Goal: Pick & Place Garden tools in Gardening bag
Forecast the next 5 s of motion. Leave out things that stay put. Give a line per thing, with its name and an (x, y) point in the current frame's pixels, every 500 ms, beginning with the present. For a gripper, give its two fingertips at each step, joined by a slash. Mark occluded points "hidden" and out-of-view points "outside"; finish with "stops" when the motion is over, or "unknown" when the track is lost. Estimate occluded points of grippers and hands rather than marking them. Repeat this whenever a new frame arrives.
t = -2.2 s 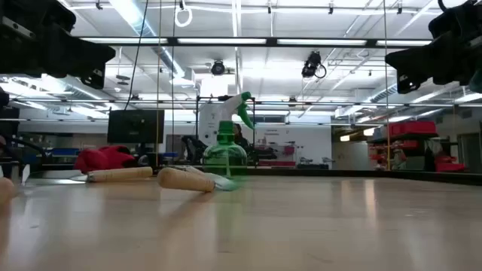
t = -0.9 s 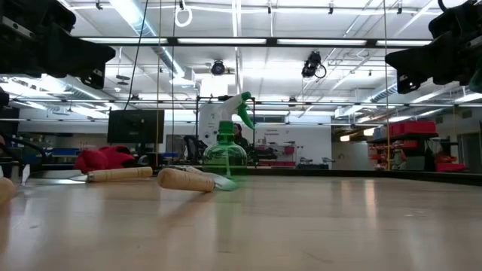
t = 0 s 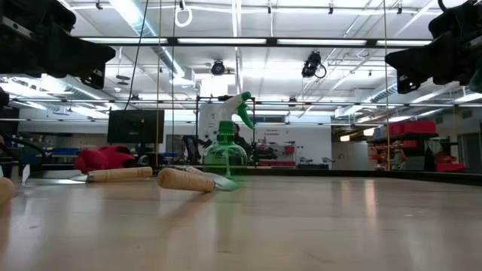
robot's left gripper: (114, 55)/(112, 53) (114, 55)/(112, 53) (114, 55)/(112, 53) (114, 55)/(112, 53) (114, 55)/(112, 53) (115, 56)/(113, 54) (115, 56)/(113, 54) (117, 37)/(116, 36) outside outside outside
robot's right gripper: (386, 60)/(384, 61) (386, 60)/(384, 61) (386, 60)/(384, 61) (386, 60)/(384, 61) (386, 59)/(384, 61) (386, 59)/(384, 61) (386, 57)/(384, 58) (380, 53)/(380, 53) (386, 10)/(386, 10) outside outside

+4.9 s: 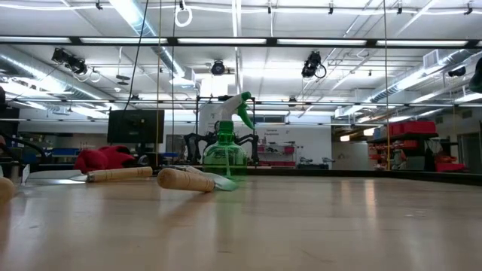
robot's left gripper: outside outside outside outside outside outside (177, 6)/(177, 5) (187, 30)/(187, 30) (194, 47)/(194, 47) (194, 47)/(194, 47) (201, 38)/(201, 38)

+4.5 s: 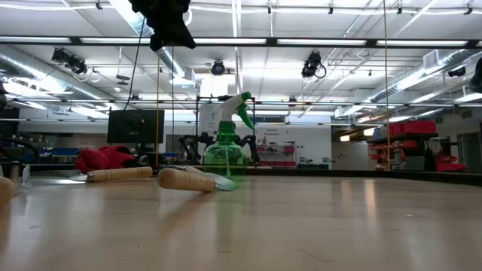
robot's left gripper: (194, 47)/(194, 47) (201, 38)/(201, 38) (206, 39)/(206, 38) (221, 55)/(221, 55) (224, 59)/(224, 59) (224, 59)/(224, 59) (224, 58)/(224, 58) (222, 60)/(222, 60) (217, 70)/(217, 70) (219, 87)/(219, 86) (220, 86)/(220, 86)

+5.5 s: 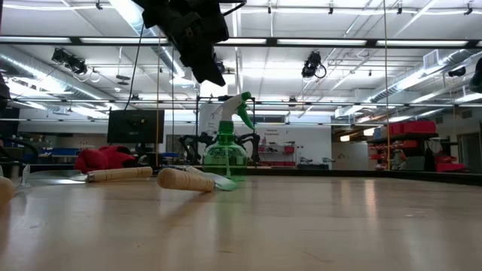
green spray bottle: (227, 140) (227, 140) (227, 140) (228, 138) (232, 133) (236, 128) (243, 115) (254, 97) (264, 80) stops
robot's left gripper: (225, 83)/(225, 83) (229, 85)/(227, 83) (231, 98)/(227, 94) (234, 114)/(228, 110) (233, 114)/(229, 111) (235, 107)/(233, 105) (254, 64)/(253, 61) (262, 45)/(261, 41) stops

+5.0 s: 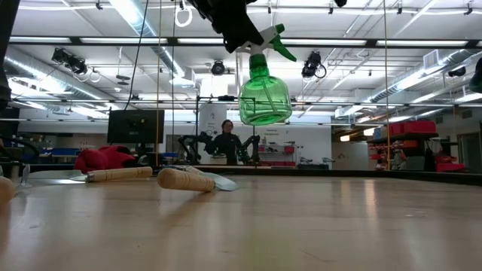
green spray bottle: (264, 80) (264, 80) (264, 80) (264, 80) (264, 80) (265, 80) (266, 81) (264, 85) (263, 89) (259, 91) (253, 95)
robot's left gripper: (262, 45)/(261, 41) (262, 45)/(261, 41) (262, 45)/(261, 41) (262, 45)/(261, 41) (262, 45)/(261, 41) (263, 44)/(262, 40) (265, 43)/(265, 39) (263, 53)/(262, 49) (263, 53)/(262, 50) (257, 57)/(257, 54) (255, 59)/(255, 56)
robot's right gripper: outside (282, 12)/(283, 24) (273, 23)/(274, 34) (268, 34)/(269, 44) (268, 35)/(268, 45) (268, 27)/(269, 38) (266, 24)/(267, 35) (273, 32)/(273, 42) (272, 39)/(272, 49) (269, 41)/(269, 51) (275, 45)/(275, 55)

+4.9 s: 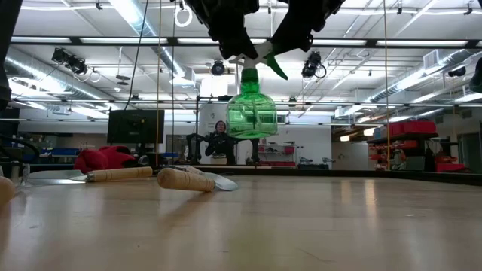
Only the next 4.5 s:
green spray bottle: (253, 95) (250, 96) (246, 97) (246, 97) stops
robot's right gripper: (274, 44)/(273, 54) (279, 48)/(278, 58) (281, 35)/(280, 45) (278, 26)/(277, 35) (262, 44)/(262, 52) (258, 48)/(258, 55) (257, 51)/(256, 58) (260, 55)/(259, 61) stops

